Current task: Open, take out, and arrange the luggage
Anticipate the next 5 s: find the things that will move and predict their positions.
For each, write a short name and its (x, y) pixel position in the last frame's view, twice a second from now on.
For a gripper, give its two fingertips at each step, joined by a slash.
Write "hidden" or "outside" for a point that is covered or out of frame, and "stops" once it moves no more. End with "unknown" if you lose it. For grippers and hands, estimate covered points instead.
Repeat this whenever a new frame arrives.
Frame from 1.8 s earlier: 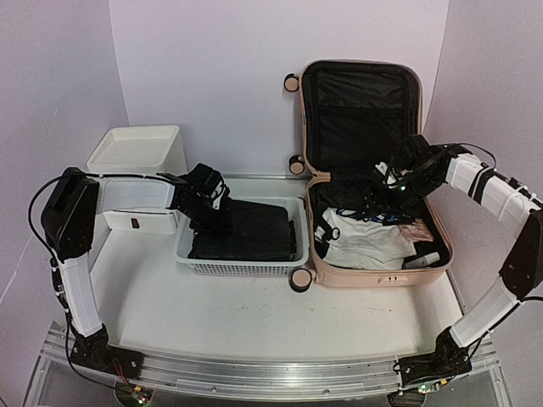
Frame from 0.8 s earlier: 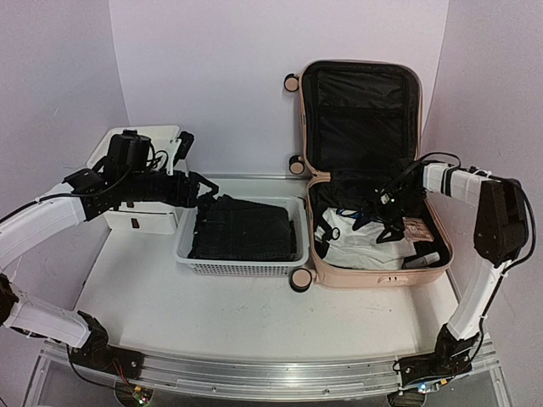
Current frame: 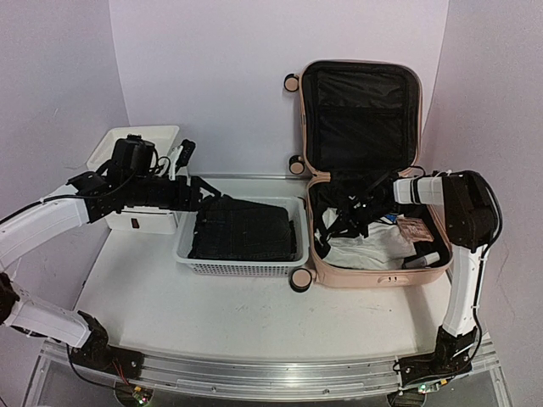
white T-shirt with blue print: (367, 241) (367, 241) (367, 241) (367, 241) (367, 241) (367, 241) (367, 241) (368, 240) (370, 238) (374, 233) (375, 223)
robot's left gripper: (202, 196)/(219, 195) (191, 205)/(213, 202) (181, 205)/(203, 208) (187, 199)/(209, 201) (183, 198)/(205, 199) (182, 200)/(203, 200) (183, 201)/(204, 202) (184, 201)/(205, 202) (187, 201)/(207, 201) (193, 200)/(213, 199) (195, 203)/(215, 203)
robot's right gripper: (328, 232)/(332, 236) (318, 237)/(325, 245) (336, 232)/(356, 242) (360, 236)/(372, 229) (342, 245)/(345, 234) (336, 262)/(335, 247) (333, 262)/(332, 248) (335, 251)/(335, 248) (343, 246)/(344, 245) (355, 227)/(356, 227) (365, 208)/(367, 208)

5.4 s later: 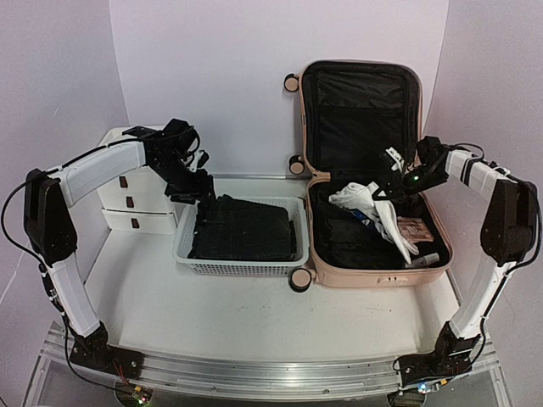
white T-shirt with blue print: (374, 215) (354, 210) (331, 209) (307, 217) (271, 230) (257, 233) (254, 233) stops
robot's left gripper: (195, 202)/(214, 202) (196, 200)/(215, 199) (195, 189)/(214, 187) (177, 191)/(197, 187) (158, 203)/(177, 199) (155, 209)/(172, 207) (155, 210)/(171, 208) (166, 225)/(185, 223) (202, 235)/(224, 229) (208, 244)/(224, 242) (207, 251)/(223, 250)
robot's right gripper: (374, 197)/(376, 198) (374, 183)/(375, 184) (322, 176)/(324, 177) (270, 185)/(272, 183) (229, 226)/(229, 223) (218, 246)/(217, 242) (215, 251)/(214, 247) (234, 259)/(235, 228) (274, 264)/(296, 241) (276, 268)/(290, 252) (286, 263)/(291, 255)

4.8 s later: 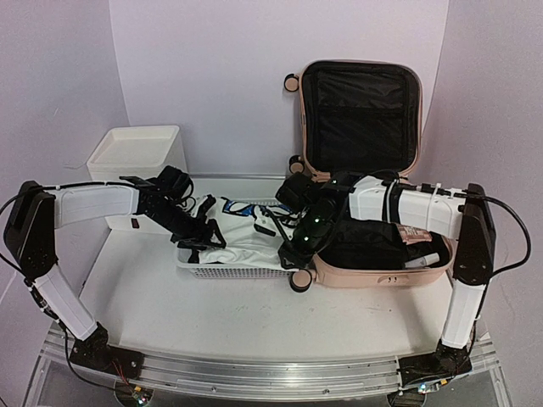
white T-shirt with blue print: (252, 233) (251, 232) (251, 231) (251, 231) (246, 236) (221, 252) (202, 261) (193, 265) (191, 265) (175, 265) (142, 270)
white perforated basket: (243, 239) (243, 239) (243, 239) (243, 239) (236, 243) (209, 257) (191, 265) (184, 269) (182, 269) (166, 270) (133, 272)
folded black jeans: (243, 233) (243, 233) (243, 233) (243, 233) (237, 237) (211, 252) (193, 261) (186, 265) (184, 265) (168, 266) (135, 270)
robot's left gripper: (207, 248)/(225, 247) (207, 253)/(219, 253) (197, 249)/(213, 250) (168, 227)/(194, 227) (174, 246)/(182, 246) (140, 256)/(145, 256) (98, 261)/(117, 259) (174, 230)/(203, 231) (258, 248)/(278, 252) (240, 244)/(262, 245) (196, 250)/(218, 256)
robot's right gripper: (284, 267)/(291, 256) (285, 258)/(288, 254) (283, 261)/(292, 247) (297, 249)/(320, 222) (318, 255)/(343, 231) (314, 252)/(339, 228) (312, 258)/(337, 234) (315, 257)/(340, 233) (325, 253)/(352, 231) (325, 255)/(352, 233) (321, 258)/(348, 236)

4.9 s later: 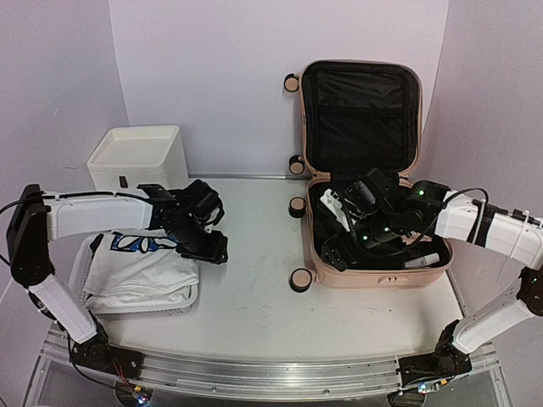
white three-drawer cabinet: (141, 180) (141, 180) (141, 180) (159, 180) (182, 178) (182, 178) (187, 179) (215, 182) (229, 185) (235, 186) (235, 186)
white drawer with brown tab: (137, 170) (137, 170) (137, 170) (156, 172) (181, 171) (182, 171) (187, 172) (214, 174) (231, 176) (238, 176) (238, 176)
robot's left gripper: (205, 256)/(226, 260) (168, 160)/(200, 164) (165, 152)/(191, 149) (193, 146)/(213, 136) (214, 144)/(233, 135) (108, 154)/(132, 141) (139, 177)/(151, 169) (171, 178)/(180, 171) (193, 186)/(209, 176) (175, 151)/(198, 142) (177, 163)/(195, 157)
robot's right gripper: (323, 258)/(349, 236) (321, 258)/(348, 237) (329, 252)/(357, 231) (330, 253)/(358, 232) (327, 256)/(356, 235) (308, 260)/(335, 240) (301, 252)/(329, 234) (268, 219)/(295, 210) (250, 194)/(272, 194) (252, 194)/(270, 195) (240, 203)/(254, 201)

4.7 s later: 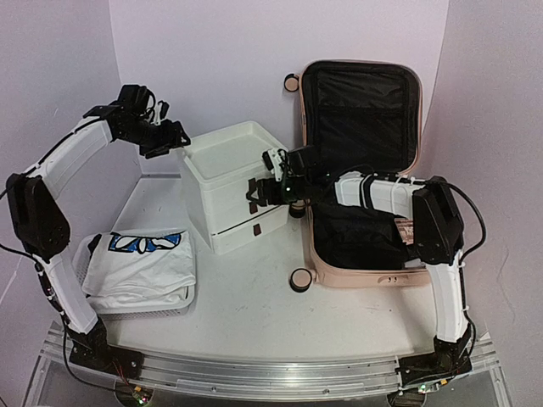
white drawer with brown tab: (238, 176) (238, 176) (238, 176) (238, 177) (247, 188) (258, 201) stops
robot's left gripper: (170, 151)/(191, 143) (179, 164)/(196, 158) stops
robot's right gripper: (247, 197)/(263, 196) (242, 201)/(256, 199) (245, 193)/(257, 191) (251, 191)/(251, 191) (266, 203)/(266, 203) (277, 223)/(291, 219) (370, 209)/(398, 194) (390, 229)/(408, 214) (396, 229)/(404, 221) (401, 221)/(404, 218) (411, 212)/(413, 209)

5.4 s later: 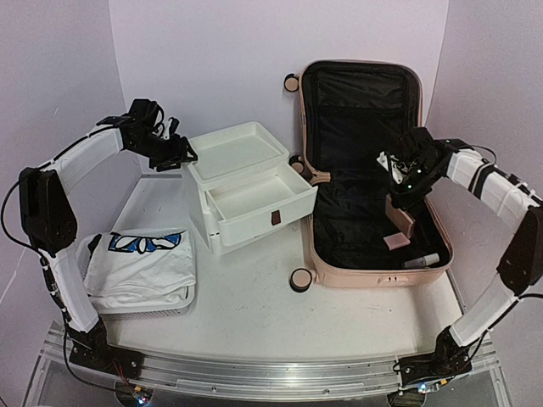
rose-gold makeup palette: (400, 216) (333, 168) (277, 174) (272, 182) (275, 184) (271, 190) stops
robot's right gripper: (393, 204)/(396, 202) (341, 158)/(342, 154) (284, 170)/(283, 165) (273, 183)/(272, 179) (272, 181)/(270, 178) (279, 193)/(273, 170) (313, 165)/(331, 137) (391, 221)/(419, 227) (383, 237)/(411, 236) (384, 247)/(410, 240) (387, 244)/(407, 238)

